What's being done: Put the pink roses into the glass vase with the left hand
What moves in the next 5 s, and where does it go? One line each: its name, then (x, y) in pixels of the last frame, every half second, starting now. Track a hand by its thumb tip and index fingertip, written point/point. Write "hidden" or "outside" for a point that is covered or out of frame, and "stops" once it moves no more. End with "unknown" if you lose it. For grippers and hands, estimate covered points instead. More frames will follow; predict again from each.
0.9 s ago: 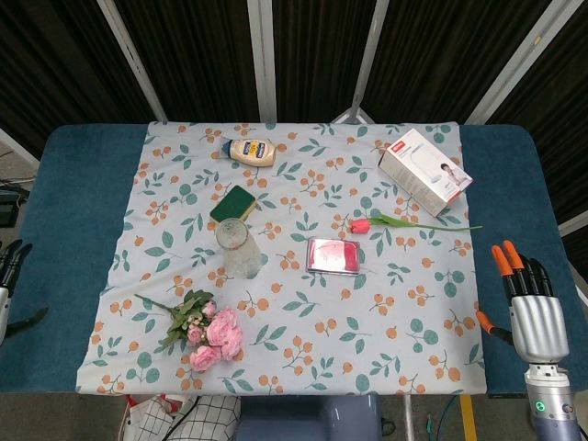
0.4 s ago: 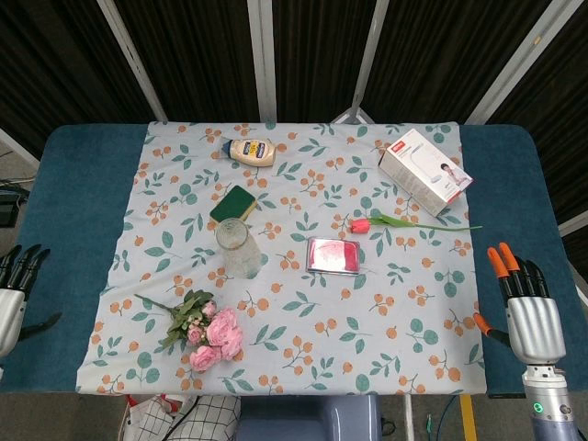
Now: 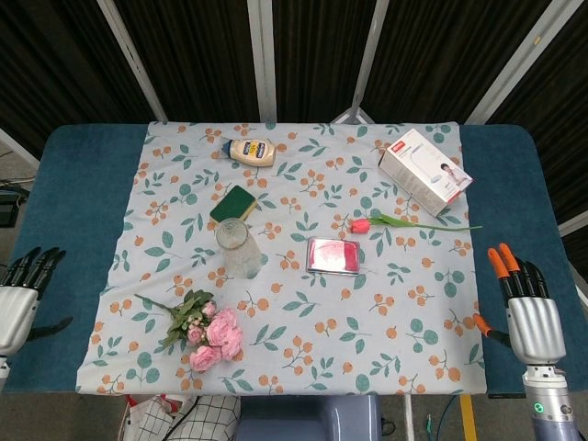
pink rose bouquet: (203, 329) (203, 329) (203, 329) (203, 329) (202, 332) (199, 335) (204, 331) (212, 318) (228, 275) (247, 236) (252, 215)
left robot hand: (72, 319)/(65, 251) (142, 330)/(165, 266) (170, 344)/(204, 289) (186, 350)/(223, 301) (192, 351)/(223, 312) (192, 346)/(217, 315) (195, 342)/(217, 308) (192, 329)/(223, 284) (195, 290)/(240, 232) (210, 253)/(253, 193) (216, 233)/(252, 175)
right robot hand: (476, 316)/(491, 250) (479, 315)/(496, 249) (483, 314)/(505, 247) (485, 313)/(509, 246) (486, 311)/(512, 245) (487, 312)/(513, 245) (486, 312)/(511, 245) (483, 311)/(508, 245) (484, 310)/(508, 245) stops

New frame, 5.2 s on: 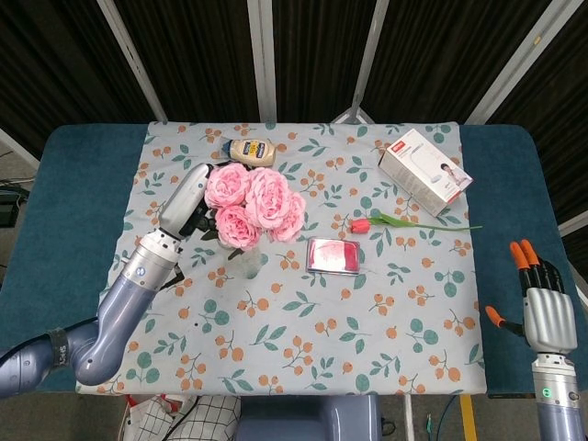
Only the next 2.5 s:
pink rose bouquet: (250, 209) (243, 215) (242, 225) (227, 240) (212, 243) (212, 243)
left robot hand: (215, 228)/(249, 171) (208, 233)/(241, 180) (206, 241)/(246, 181) (192, 250)/(208, 169) (128, 281)/(130, 211) (78, 324)/(73, 263)
right robot hand: (488, 308)/(514, 243) (489, 308)/(514, 243) (490, 307)/(518, 243) (489, 307)/(516, 243) (482, 310)/(508, 244) (475, 318)/(487, 250)

